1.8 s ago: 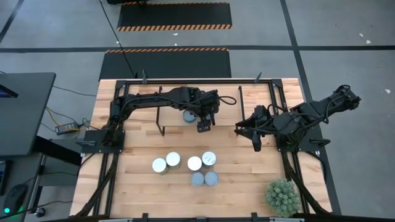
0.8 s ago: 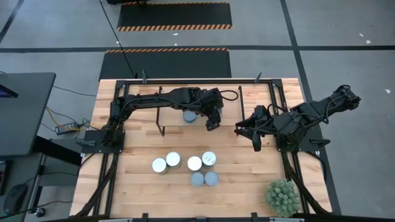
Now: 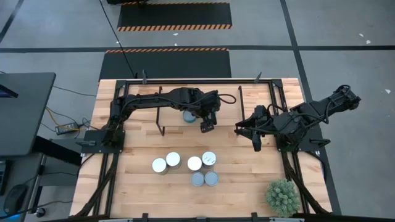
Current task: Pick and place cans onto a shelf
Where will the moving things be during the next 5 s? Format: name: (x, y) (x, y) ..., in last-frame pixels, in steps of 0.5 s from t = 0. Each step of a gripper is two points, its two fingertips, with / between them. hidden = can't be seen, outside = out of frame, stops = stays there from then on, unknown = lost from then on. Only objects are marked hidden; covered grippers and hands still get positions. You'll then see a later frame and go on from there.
robot's left gripper: (207, 110)/(211, 122) (205, 107)/(210, 122) (206, 101)/(212, 117) (207, 100)/(214, 115) (208, 102)/(217, 115) (203, 112)/(211, 125) (198, 113)/(202, 130) (194, 133)/(194, 151) (187, 149)/(189, 164) (177, 154)/(178, 168) (172, 158)/(172, 170)
robot's right gripper: (234, 131)/(236, 125) (234, 131)/(236, 125) (233, 131)/(235, 125) (233, 130)/(234, 124) (233, 130)/(234, 124) (232, 129)/(233, 124) (233, 133)/(234, 127) (236, 149)/(235, 143) (226, 168)/(225, 162) (215, 171)/(215, 165) (202, 180)/(202, 173)

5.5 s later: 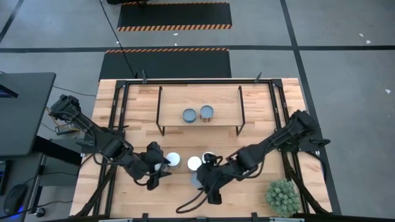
robot's left gripper: (170, 163)/(172, 174) (167, 160)/(167, 171) (162, 151)/(163, 161) (156, 146)/(156, 156) (154, 148)/(153, 158) stops
robot's right gripper: (198, 190)/(197, 179) (191, 194)/(191, 183) (195, 190)/(199, 174) (186, 187)/(195, 174) (189, 186)/(199, 174) (192, 185)/(200, 172) (192, 178)/(202, 166) (195, 184)/(205, 172) (193, 193)/(198, 178) (198, 187)/(201, 172) (208, 188)/(210, 172)

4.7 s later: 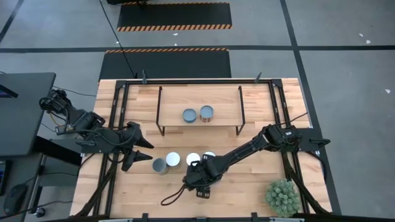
robot's right gripper: (202, 186)/(204, 171) (205, 187)/(207, 172) (202, 181)/(206, 166) (203, 180)/(207, 165) (200, 192)/(203, 177) (197, 205)/(197, 188) (195, 202)/(190, 186) (200, 200)/(195, 185) (200, 198)/(195, 185) (195, 196)/(192, 183) (204, 179)/(201, 165)

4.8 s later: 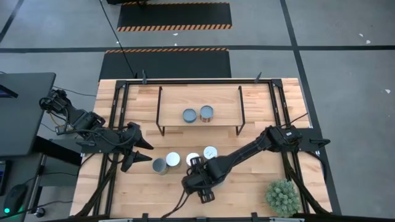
robot's left gripper: (154, 149)/(152, 159) (154, 149)/(152, 159) (154, 149)/(153, 159) (157, 136)/(158, 146) (157, 133)/(158, 143) (157, 134)/(158, 144) (157, 134)/(158, 144) (156, 133)/(158, 143) (157, 132)/(158, 143) (157, 135)/(158, 145) (156, 136)/(157, 146)
robot's right gripper: (198, 187)/(195, 174) (210, 170)/(207, 156) (218, 138)/(217, 125) (221, 124)/(221, 111) (218, 121)/(218, 108) (218, 123)/(218, 107) (216, 119)/(217, 102) (209, 137)/(211, 119) (205, 166)/(207, 149) (206, 192)/(206, 175) (212, 196)/(212, 177)

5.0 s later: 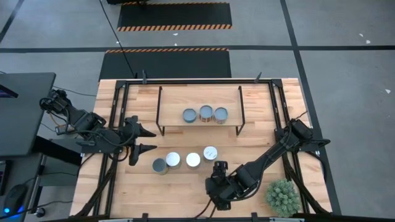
short can with gray lid: (217, 179) (217, 179) (217, 179) hidden hidden hidden hidden hidden (226, 157) (234, 140) (237, 121)
robot's left gripper: (156, 136)/(157, 146) (156, 136)/(157, 146) (156, 135)/(158, 146) (157, 135)/(158, 145) (157, 135)/(158, 145) (157, 135)/(158, 145) (157, 135)/(158, 145) (157, 135)/(158, 146) (157, 135)/(158, 146) (158, 130)/(160, 140) (160, 124)/(162, 134)
robot's right gripper: (212, 195)/(212, 176) (221, 189)/(220, 170) (219, 188)/(217, 170) (216, 190)/(211, 173) (217, 191)/(212, 174) (219, 190)/(214, 175) (219, 190)/(216, 177) (219, 182)/(217, 169) (227, 168)/(226, 154) (235, 147)/(236, 134) (238, 127)/(238, 114)

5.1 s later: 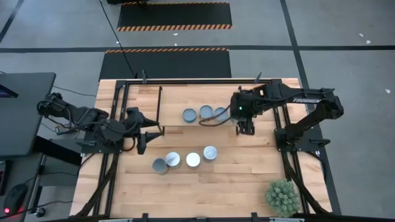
short can with gray lid: (238, 117) (238, 114) (233, 115) stops
robot's left gripper: (160, 124)/(163, 133) (160, 124)/(163, 134) (160, 125)/(163, 134) (160, 125)/(163, 134) (160, 126)/(162, 135) (160, 126)/(162, 135) (162, 126)/(165, 136) (166, 124)/(169, 133) (159, 123)/(162, 132) (158, 124)/(161, 133) (151, 117)/(153, 125)
robot's right gripper: (238, 124)/(238, 111) (238, 122)/(239, 110) (234, 125)/(234, 113) (231, 124)/(231, 112) (230, 121)/(231, 109) (231, 122)/(231, 108) (231, 122)/(232, 107) (233, 117)/(235, 102) (224, 125)/(225, 109) (204, 149)/(203, 133) (206, 163)/(201, 149)

